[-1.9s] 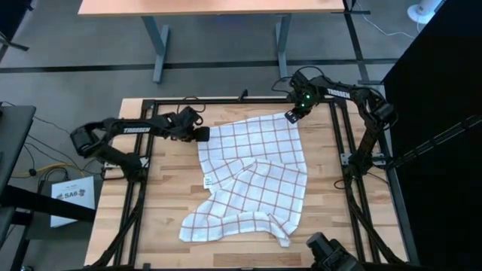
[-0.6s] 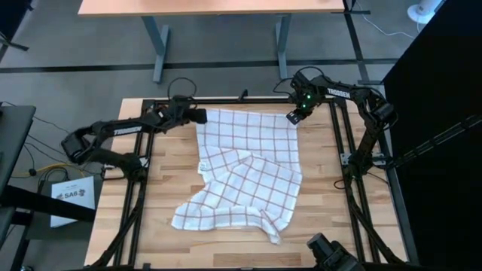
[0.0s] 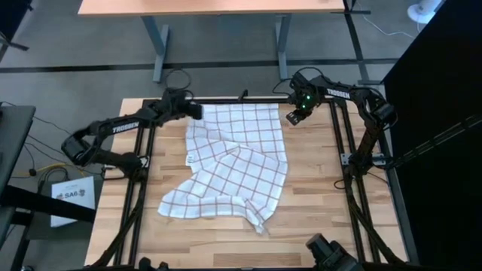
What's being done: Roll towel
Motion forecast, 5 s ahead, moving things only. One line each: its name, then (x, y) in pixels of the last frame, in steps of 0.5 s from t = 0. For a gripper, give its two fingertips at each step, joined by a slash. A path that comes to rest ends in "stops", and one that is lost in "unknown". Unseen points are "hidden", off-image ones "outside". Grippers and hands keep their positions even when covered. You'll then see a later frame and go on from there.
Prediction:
white checkered towel: (233, 162) (233, 162) (233, 162) (233, 162) (233, 162) (233, 162) (233, 163) (233, 164) (233, 165) (234, 168) (237, 181)
robot's left gripper: (194, 105)/(194, 105) (191, 103)/(196, 106) (199, 153)/(201, 159) (199, 160)/(203, 166) (197, 152)/(200, 157) stops
robot's right gripper: (297, 121)/(297, 121) (294, 115)/(294, 115) (275, 154)/(275, 154) (267, 196)/(267, 196) (256, 212)/(256, 212) (256, 212)/(256, 212) (263, 227)/(263, 227) (276, 242)/(276, 242) (256, 224)/(256, 224) (257, 221)/(257, 221) (274, 234)/(274, 234)

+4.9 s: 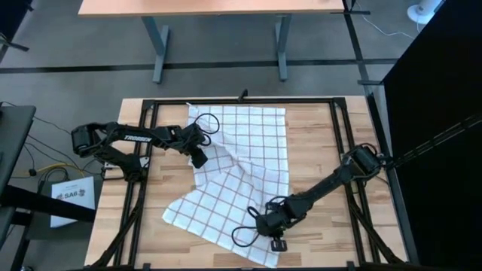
robot's left gripper: (197, 153)/(201, 158) (197, 153)/(200, 157) (195, 153)/(198, 158) (195, 153)/(198, 158) (194, 153)/(197, 158) (191, 153)/(195, 158) (189, 148)/(191, 154) (186, 149)/(188, 155) (184, 165)/(184, 172) (186, 216)/(186, 224) (186, 250)/(186, 259)
robot's right gripper: (271, 235)/(271, 235) (267, 216)/(267, 216) (238, 213)/(238, 213) (238, 218)/(238, 218) (245, 232)/(245, 232) (253, 240)/(253, 240) (249, 224)/(249, 224) (249, 238)/(248, 234) (264, 235)/(262, 230) (289, 255)/(288, 250) (294, 269)/(293, 265)

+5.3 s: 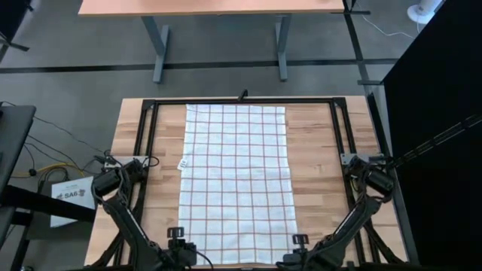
white checkered towel: (236, 186) (236, 186) (236, 186) (236, 186) (236, 186) (236, 186) (236, 187) (237, 190) (238, 186) (238, 180) (237, 165)
robot's left gripper: (185, 248)/(185, 257) (186, 247)/(186, 256) (185, 259)/(184, 269) (186, 260)/(185, 269) (186, 257)/(186, 266) (187, 260)/(186, 266) (188, 261)/(188, 261) (191, 261)/(191, 261) (208, 250)/(208, 250) (216, 215)/(216, 215) (205, 168)/(205, 168)
robot's right gripper: (295, 269)/(294, 263) (294, 267)/(294, 261) (294, 266)/(294, 260) (294, 266)/(294, 260) (294, 266)/(294, 260) (294, 266)/(294, 260) (294, 263)/(294, 263) (294, 268)/(294, 268) (288, 259)/(288, 259) (282, 228)/(282, 228) (275, 174)/(275, 174)

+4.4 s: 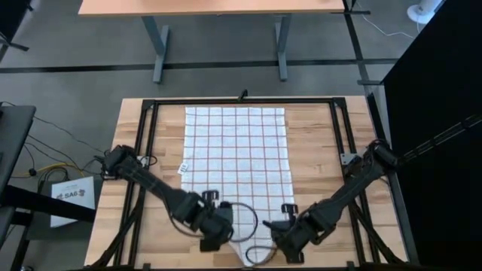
white checkered towel: (238, 183) (237, 168) (236, 153) (236, 147) (234, 138) (234, 138) (234, 139) (234, 139) (234, 139) (233, 138) (230, 138)
robot's left gripper: (219, 223)/(219, 223) (207, 178)/(207, 178) (196, 143)/(196, 143) (198, 124)/(198, 124) (195, 104)/(195, 104) (192, 104)/(194, 105) (190, 112)/(196, 116) (195, 120)/(201, 122) (198, 124)/(204, 127) (193, 123)/(193, 123) (183, 120)/(184, 120)
robot's right gripper: (281, 237)/(281, 237) (277, 186)/(277, 186) (275, 139)/(275, 139) (278, 118)/(278, 118) (282, 110)/(282, 110) (278, 107)/(278, 107) (273, 106)/(276, 103) (272, 107)/(275, 103) (274, 107)/(277, 103) (277, 108)/(279, 105) (278, 109)/(281, 105)

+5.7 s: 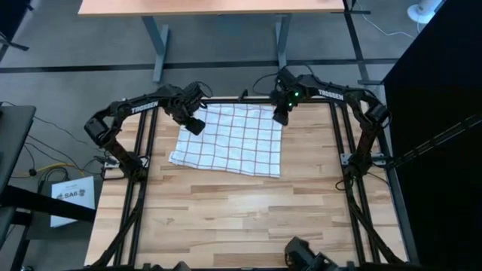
white checkered towel: (229, 139) (229, 139) (229, 139) (231, 139) (233, 140) (232, 142) (231, 145) (234, 150) stops
robot's left gripper: (188, 126)/(192, 129) (183, 148)/(187, 151) (187, 154)/(191, 158) (181, 164)/(185, 167) (186, 164)/(190, 167) (183, 161)/(188, 164) (176, 169)/(181, 172) (182, 184)/(187, 186) (195, 189)/(198, 193) (191, 179)/(190, 185) (187, 184)/(186, 190)
robot's right gripper: (273, 119)/(274, 114) (269, 131)/(269, 127) (273, 125)/(275, 121) (276, 119)/(278, 115) (276, 128)/(277, 125) (268, 143)/(268, 138) (272, 164)/(271, 159) (275, 170)/(274, 166) (275, 164)/(273, 159) (271, 191)/(271, 185) (271, 193)/(271, 187)

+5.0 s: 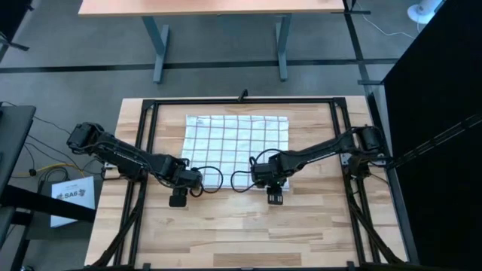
white checkered towel: (235, 153) (237, 154) (238, 156) (240, 157) (238, 165) (238, 163) stops
robot's left gripper: (187, 184)/(186, 190) (190, 185)/(189, 192) (193, 183)/(193, 187) (195, 190)/(195, 190) (191, 199)/(191, 199) (195, 187)/(195, 187) (193, 177)/(193, 177) (193, 174)/(193, 175) (196, 163)/(196, 169) (192, 173)/(192, 177) (182, 172)/(183, 176)
robot's right gripper: (271, 193)/(271, 187) (275, 194)/(275, 188) (273, 194)/(273, 188) (279, 199)/(279, 199) (282, 207)/(282, 207) (281, 191)/(281, 191) (284, 179)/(284, 179) (285, 181)/(286, 180) (285, 179)/(286, 175) (275, 185)/(275, 182) (275, 188)/(275, 184)

